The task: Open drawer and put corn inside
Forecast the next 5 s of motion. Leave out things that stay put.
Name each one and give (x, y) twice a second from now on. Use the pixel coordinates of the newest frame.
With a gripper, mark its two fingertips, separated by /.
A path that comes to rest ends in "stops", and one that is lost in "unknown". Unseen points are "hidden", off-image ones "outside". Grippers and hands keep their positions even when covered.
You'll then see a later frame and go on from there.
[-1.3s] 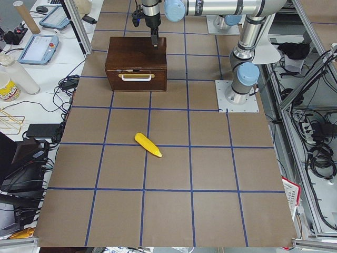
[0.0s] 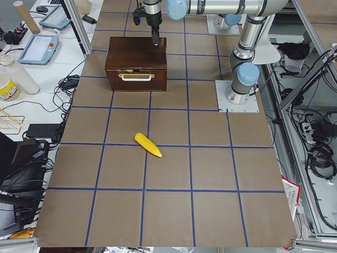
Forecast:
robot's left gripper: (157, 48)/(158, 38) (157, 49)/(157, 38) (157, 48)/(157, 38) (156, 48)/(157, 38) (154, 53)/(154, 42) (150, 66)/(148, 54) (142, 80)/(142, 66) (134, 90)/(136, 76) (130, 92)/(132, 78) (132, 92)/(135, 78) (133, 92)/(135, 78)

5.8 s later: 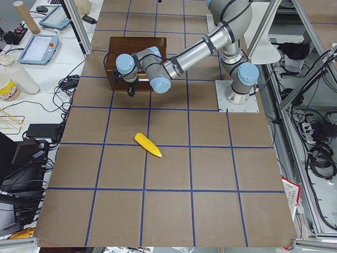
wooden drawer with white handle: (137, 74) (137, 76) (136, 77) (136, 79) (136, 81) (136, 83) (136, 84) (135, 87) stops
robot's left gripper: (134, 93)/(136, 80) (133, 95)/(137, 82) (133, 98)/(137, 84) (133, 101)/(137, 88) (132, 104)/(136, 90) (132, 106)/(137, 93) (130, 107)/(135, 94) (129, 111)/(135, 98) stops

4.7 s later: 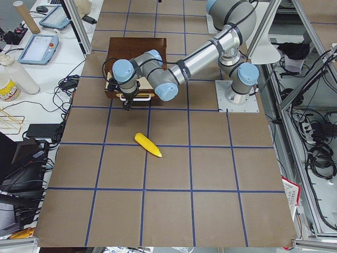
yellow corn cob: (148, 145) (148, 145) (148, 145) (148, 145) (148, 145) (148, 145) (147, 145) (143, 140) (134, 123) (126, 105) (125, 85)
robot's left gripper: (130, 108)/(137, 94) (133, 119)/(141, 105) (139, 132)/(148, 118) (143, 140)/(152, 127) (143, 145)/(152, 133) (143, 149)/(153, 137) (145, 150)/(153, 140) (143, 149)/(148, 144) (135, 137)/(138, 133) (127, 109)/(129, 105) (126, 84)/(127, 80)

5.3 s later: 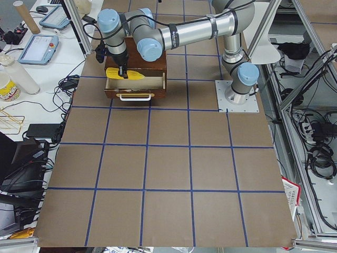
yellow corn cob: (125, 74) (129, 77) (132, 81) (133, 84) (134, 86) stops
robot's left gripper: (126, 78)/(127, 74) (131, 80)/(131, 77) (134, 84)/(134, 80) (133, 86)/(133, 82) (131, 87)/(132, 74) (129, 77)/(130, 63) (134, 56)/(134, 44) (142, 48)/(142, 37) (150, 45)/(150, 35) (155, 46)/(155, 35) (156, 47)/(156, 37)

